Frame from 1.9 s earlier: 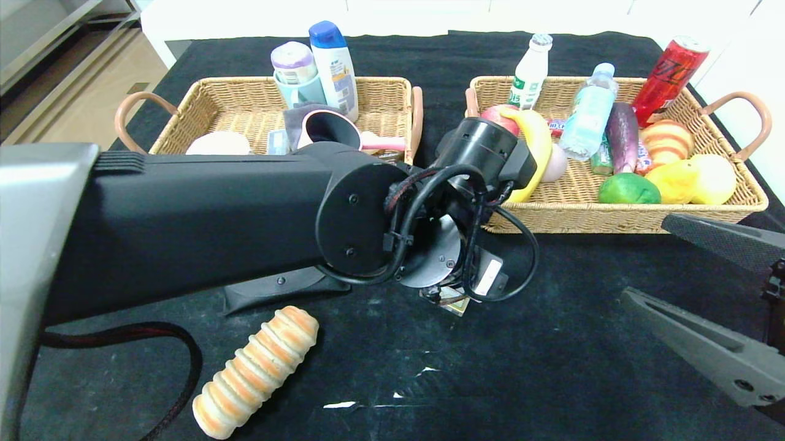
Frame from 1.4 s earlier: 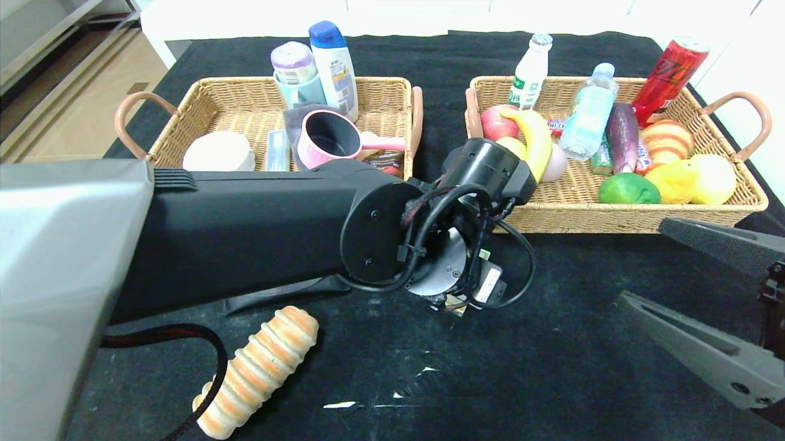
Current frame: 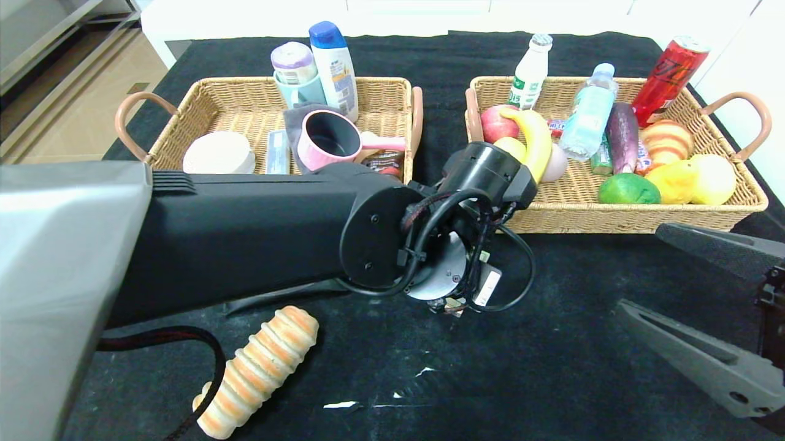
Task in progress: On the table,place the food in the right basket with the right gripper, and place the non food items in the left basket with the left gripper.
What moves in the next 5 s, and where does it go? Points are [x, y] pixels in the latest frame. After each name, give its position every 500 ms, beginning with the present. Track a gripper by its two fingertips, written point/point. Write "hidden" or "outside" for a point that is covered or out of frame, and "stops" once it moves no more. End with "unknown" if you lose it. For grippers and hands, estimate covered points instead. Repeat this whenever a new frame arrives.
small card box: [455, 283] [439, 243] [423, 203] [409, 167] [397, 147] [388, 143] [385, 148] [383, 156] stops
robot's left gripper: [436, 264]/[472, 283] [436, 242]/[476, 259] [412, 202]/[456, 214] [383, 157]/[426, 162] [376, 141]/[416, 145] [362, 137]/[401, 141] [358, 139]/[402, 143] [349, 139]/[406, 144] [313, 143]/[383, 159] [253, 235]/[326, 273] [213, 299]/[287, 340]
robot's right gripper: [623, 306]/[662, 233] [624, 308]/[663, 233] [624, 308]/[663, 233] [622, 310]/[661, 235] [621, 311]/[660, 236] [620, 312]/[659, 237] [620, 312]/[659, 238] [618, 313]/[658, 238] [619, 312]/[658, 238] [614, 318]/[653, 243] [608, 322]/[648, 248]

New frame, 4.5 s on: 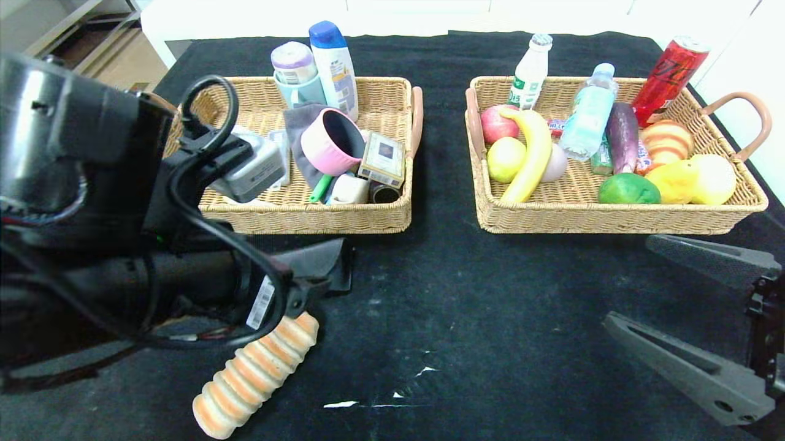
long ridged bread roll: [255, 371] [255, 371] [255, 371] [255, 371] [255, 371] [255, 371] [253, 372] [254, 372] [253, 364] [263, 342] [337, 307]
robot's left gripper: [250, 240]/[322, 279] [212, 302]/[286, 342] [211, 334]/[282, 372] [216, 346]/[285, 381] [225, 350]/[292, 385] [235, 356]/[287, 383] [252, 368]/[267, 375] [256, 368]/[268, 375] [256, 367]/[268, 373] [250, 337]/[262, 342] [329, 306]/[341, 309]
robot's right gripper: [613, 318]/[653, 244] [608, 322]/[648, 248] [605, 330]/[643, 253] [604, 332]/[642, 254] [603, 335]/[641, 256] [601, 336]/[638, 258] [599, 341]/[636, 261] [598, 341]/[635, 261] [598, 338]/[636, 259] [599, 337]/[638, 259] [607, 318]/[650, 246]

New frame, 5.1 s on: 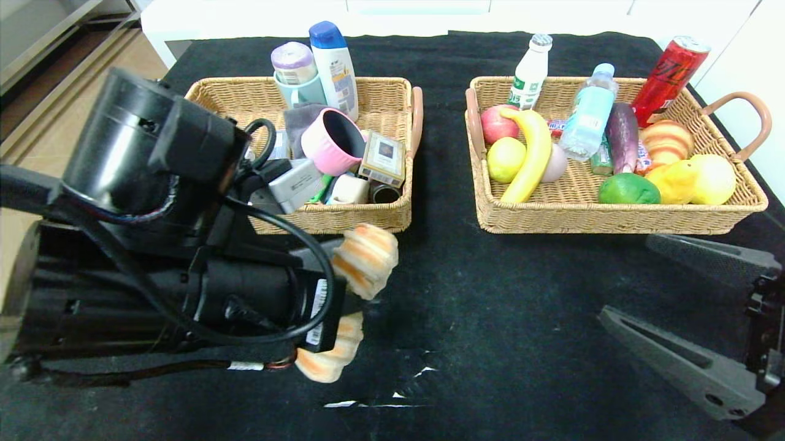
long ridged bread roll: [347, 303] [436, 285] [460, 285] [481, 287] [494, 288] [490, 290] [486, 292] [480, 292] stops
robot's left gripper: [344, 301]/[356, 303] [434, 286]/[447, 286] [466, 279]/[478, 278] [486, 282]/[498, 282] [489, 288]/[501, 288] [472, 288]/[517, 287] [465, 289]/[528, 288] [455, 284]/[528, 287] [431, 271]/[508, 286] [366, 283]/[437, 332] [287, 280]/[340, 337]
robot's right gripper: [608, 314]/[652, 243] [608, 305]/[654, 237] [609, 299]/[659, 235] [601, 303]/[652, 238] [600, 301]/[652, 237] [599, 302]/[650, 238] [598, 304]/[649, 240] [594, 307]/[645, 242] [593, 310]/[644, 244] [591, 317]/[640, 249] [588, 320]/[638, 251]

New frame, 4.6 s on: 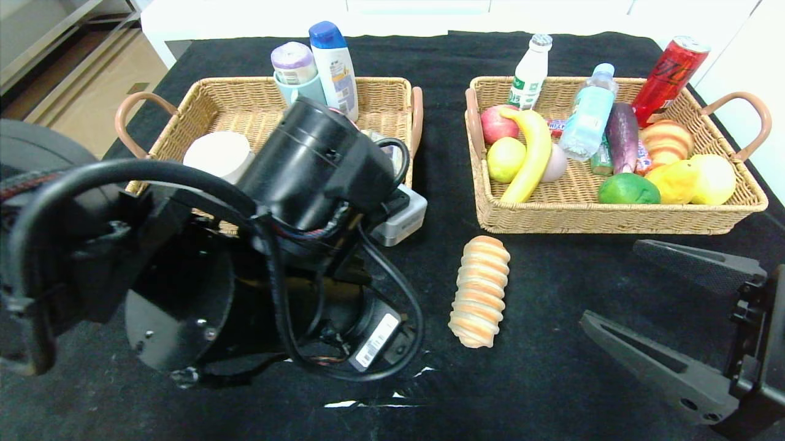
robot's left gripper: [346, 278]/[411, 332] [279, 273]/[330, 330] [256, 246]/[303, 300] [267, 241]/[304, 300] [276, 235]/[313, 291] [277, 240]/[313, 295] [278, 241]/[314, 294] [279, 250]/[314, 303] [283, 262]/[308, 300] [287, 271]/[304, 297] [288, 274]/[304, 300]
robot's right gripper: [590, 318]/[640, 249] [586, 322]/[636, 252] [578, 329]/[628, 260] [577, 333]/[626, 262] [575, 338]/[623, 266] [571, 345]/[619, 270] [567, 351]/[615, 275] stops

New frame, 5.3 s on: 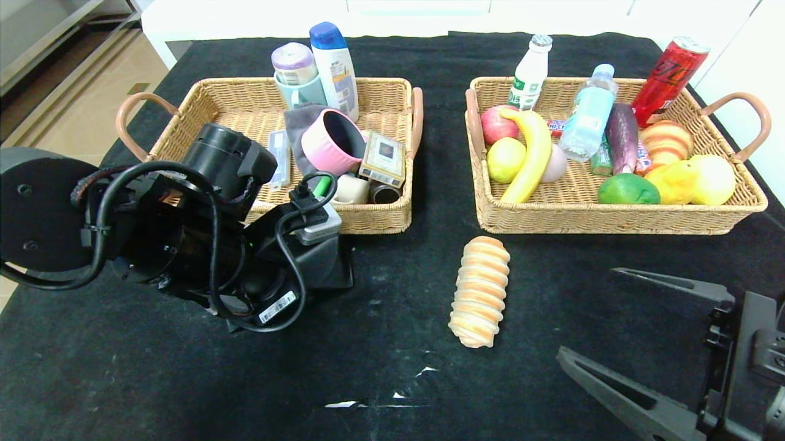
black glasses case: [285, 279] [275, 278] [260, 283] [246, 255] [239, 221] [240, 178] [242, 136] [245, 121] [248, 128] [250, 140] [252, 151]
robot's left gripper: [287, 277]/[303, 303] [278, 267]/[294, 292] [263, 274]/[283, 295] [254, 263]/[276, 280] [232, 207]/[258, 212] [221, 159]/[247, 160] [232, 121]/[257, 123] [241, 113]/[266, 115] [239, 119]/[268, 121] [228, 121]/[280, 125] [221, 133]/[282, 143]
robot's right gripper: [566, 353]/[614, 277] [566, 354]/[614, 277] [564, 356]/[612, 280] [558, 360]/[606, 284] [555, 362]/[603, 286] [554, 363]/[602, 287] [552, 364]/[601, 288] [558, 360]/[606, 284] stops

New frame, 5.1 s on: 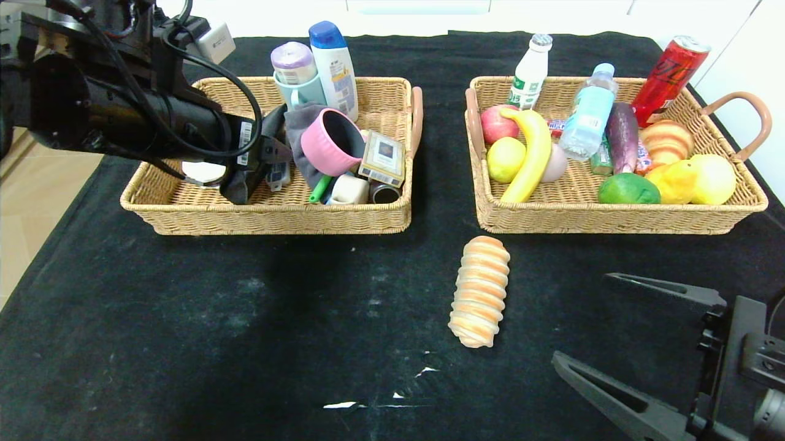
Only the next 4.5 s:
robot's left gripper: [220, 141]/[284, 153] [229, 198]/[294, 231] [245, 275]/[298, 342] [228, 300]/[282, 374] [217, 296]/[273, 366] [207, 294]/[265, 363] stops
robot's right gripper: [561, 358]/[609, 282] [553, 360]/[601, 286] [541, 357]/[591, 288] [528, 369]/[577, 300] [509, 346]/[562, 289] [487, 304]/[557, 277] [486, 276]/[568, 273] [462, 262]/[540, 271] [456, 263]/[530, 275] [451, 268]/[523, 279]

